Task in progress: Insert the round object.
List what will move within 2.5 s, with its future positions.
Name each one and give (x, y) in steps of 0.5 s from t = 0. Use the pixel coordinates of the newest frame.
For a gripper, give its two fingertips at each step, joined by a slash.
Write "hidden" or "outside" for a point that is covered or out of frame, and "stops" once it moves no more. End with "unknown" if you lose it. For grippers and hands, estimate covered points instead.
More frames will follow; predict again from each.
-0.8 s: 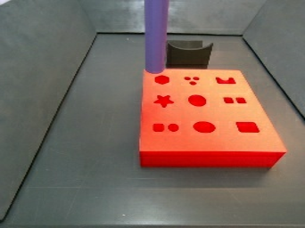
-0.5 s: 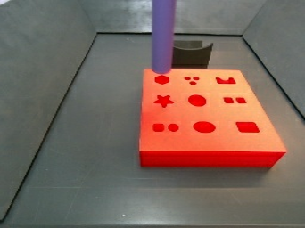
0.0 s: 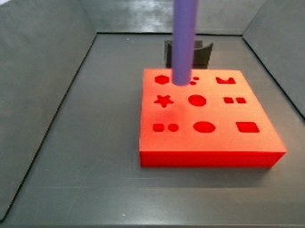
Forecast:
purple cylinder: (184, 34) (200, 40) (215, 47) (204, 54) (205, 61) (199, 72)
robot gripper: outside outside (206, 11)/(234, 7) (195, 20)/(221, 17) (198, 30)/(223, 27) (192, 42)/(215, 40)

